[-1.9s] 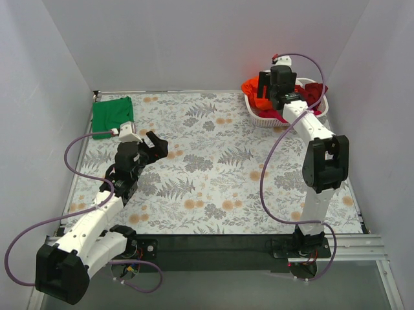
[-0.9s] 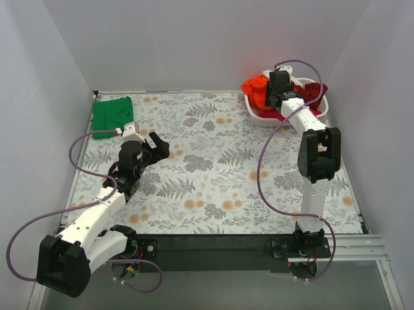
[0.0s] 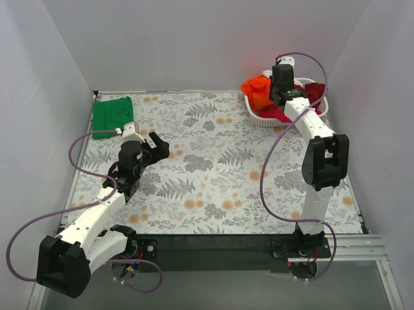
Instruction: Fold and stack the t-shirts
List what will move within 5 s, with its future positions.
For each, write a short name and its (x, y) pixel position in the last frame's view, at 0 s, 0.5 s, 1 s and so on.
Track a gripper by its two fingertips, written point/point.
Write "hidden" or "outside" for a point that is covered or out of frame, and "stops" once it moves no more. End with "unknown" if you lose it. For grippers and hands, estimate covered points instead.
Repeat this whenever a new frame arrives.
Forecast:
orange t-shirt: (263, 92) (267, 88) (247, 118) (226, 148) (213, 165) (213, 165) (213, 165) (210, 164) (206, 160) (209, 158) (219, 162)
robot's left gripper: (149, 150)/(168, 143) (149, 149)/(168, 143) (148, 148)/(166, 141) (148, 154)/(164, 146) (156, 171)/(172, 163) (164, 161)/(179, 155) (174, 156)/(176, 155) (171, 143)/(173, 142) (170, 146)/(172, 145) (159, 137)/(161, 136) (138, 151)/(148, 145)
robot's right gripper: (277, 94)/(279, 94) (274, 56)/(276, 56) (227, 71)/(229, 70) (253, 156)/(268, 155) (257, 165)/(273, 164) (256, 166)/(273, 165) (252, 164)/(269, 163) (241, 141)/(256, 139) (240, 152)/(250, 151) (255, 141)/(257, 141) (268, 155)/(276, 155)

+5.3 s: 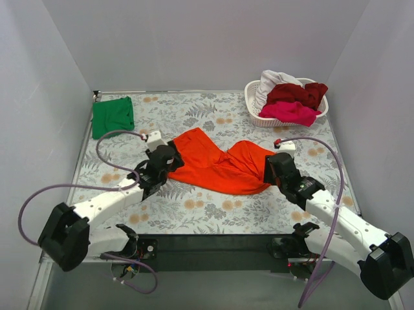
robot's left gripper: (167, 158)/(179, 154) (206, 145)/(219, 145) (215, 144)/(225, 145) (212, 151)/(219, 153) (214, 152)/(222, 154) (212, 152)/(221, 154) (211, 155)/(219, 157) (213, 155)/(222, 157) (215, 155)/(219, 156) (207, 154)/(209, 154) (190, 156)/(193, 156)
robot's right gripper: (267, 172)/(278, 172) (262, 172)/(274, 172) (259, 172)/(272, 172) (259, 172)/(271, 171) (259, 174)/(271, 173) stops

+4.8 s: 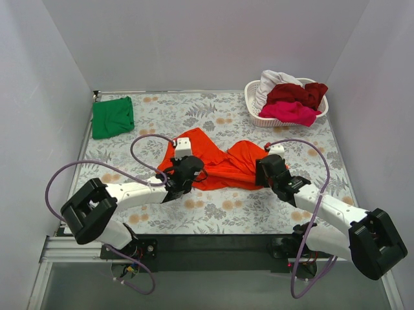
orange t-shirt: (217, 163) (212, 165) (213, 167) (214, 168) (215, 170) (215, 170) (215, 170) (214, 169) (217, 156) (219, 142) (212, 133)
robot's left gripper: (185, 163)/(187, 163) (171, 176)/(173, 176) (171, 178)/(173, 177) (161, 173)/(163, 172) (161, 168)/(164, 167) (161, 168)/(164, 167) (161, 168)/(164, 167) (161, 166)/(163, 165) (158, 139)/(161, 138) (154, 96)/(157, 96) (143, 83)/(146, 84)
robot's right gripper: (258, 176)/(271, 175) (250, 168)/(263, 167) (241, 176)/(252, 174) (244, 191)/(255, 188) (259, 181)/(273, 180) (267, 176)/(279, 177) (265, 178)/(272, 178) (268, 173)/(270, 173) (278, 136)/(280, 136) (296, 101)/(299, 101) (310, 104)/(313, 103)

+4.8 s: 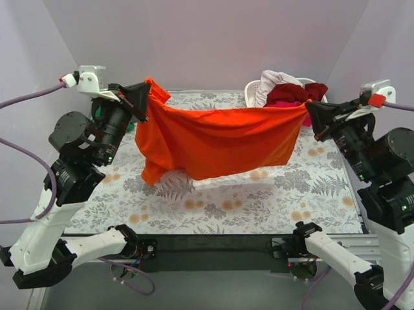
orange t-shirt: (213, 137) (210, 126) (207, 115) (211, 138) (216, 162) (218, 186) (217, 188) (216, 179) stops
robot's left gripper: (147, 82)/(150, 82) (162, 80)/(166, 80) (162, 56)/(165, 56) (147, 49)/(151, 50) (135, 57)/(139, 59) (194, 126)/(196, 127) (191, 120)/(193, 120) (188, 115)/(194, 116) (173, 102)/(184, 102) (167, 144)/(176, 142) (154, 147)/(162, 144)
robot's right gripper: (306, 100)/(308, 99) (286, 97)/(288, 96) (272, 68)/(274, 68) (293, 79)/(296, 77) (336, 95)/(339, 93) (275, 136)/(277, 136) (267, 132)/(268, 132) (267, 125)/(273, 125) (266, 128)/(281, 127) (261, 149)/(275, 148) (261, 151)/(275, 151)

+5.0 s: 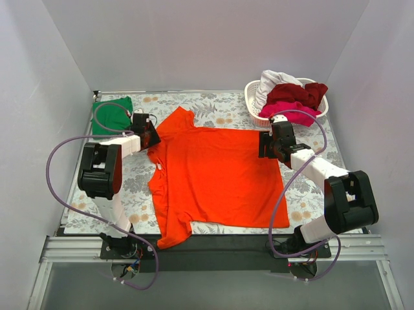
orange t-shirt: (213, 178) (212, 177) (212, 177) (211, 176) (205, 170) (201, 165) stops
robot's left gripper: (150, 144)/(157, 140) (143, 137)/(150, 133) (160, 127)/(168, 125) (165, 136)/(172, 133) (156, 132)/(162, 129) (156, 123)/(163, 120) (162, 123)/(170, 121) (151, 160)/(158, 157) (146, 182)/(153, 177) (143, 185)/(150, 179) (141, 181)/(147, 174)
robot's right gripper: (261, 151)/(275, 151) (260, 154)/(274, 153) (257, 153)/(271, 153) (249, 145)/(262, 144) (237, 138)/(249, 136) (239, 134)/(251, 133) (235, 132)/(248, 129) (238, 149)/(251, 146) (244, 159)/(257, 155) stops

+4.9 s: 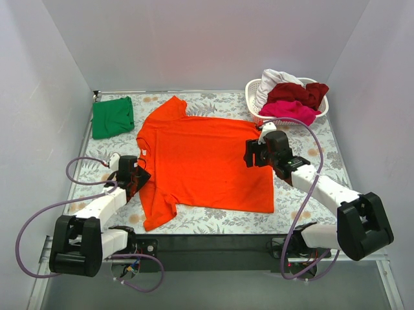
orange t-shirt: (201, 163) (201, 163) (202, 161) (203, 160) (203, 160) (203, 160) (203, 160) (203, 160) (204, 159) (206, 156) (207, 155)
robot's left gripper: (141, 182)/(147, 174) (138, 184)/(143, 176) (138, 180)/(143, 173) (148, 176)/(153, 171) (156, 203)/(163, 200) (143, 216)/(151, 215) (145, 226)/(154, 224) (154, 225)/(157, 225) (164, 207)/(166, 206) (168, 173)/(170, 172) (166, 164)/(168, 163)
robot's right gripper: (244, 157)/(259, 154) (251, 162)/(265, 161) (252, 152)/(265, 151) (256, 147)/(270, 148) (256, 148)/(269, 149) (254, 148)/(267, 148) (253, 148)/(267, 148) (253, 148)/(267, 148) (256, 149)/(270, 149) (264, 157)/(278, 158) (274, 175)/(289, 177)

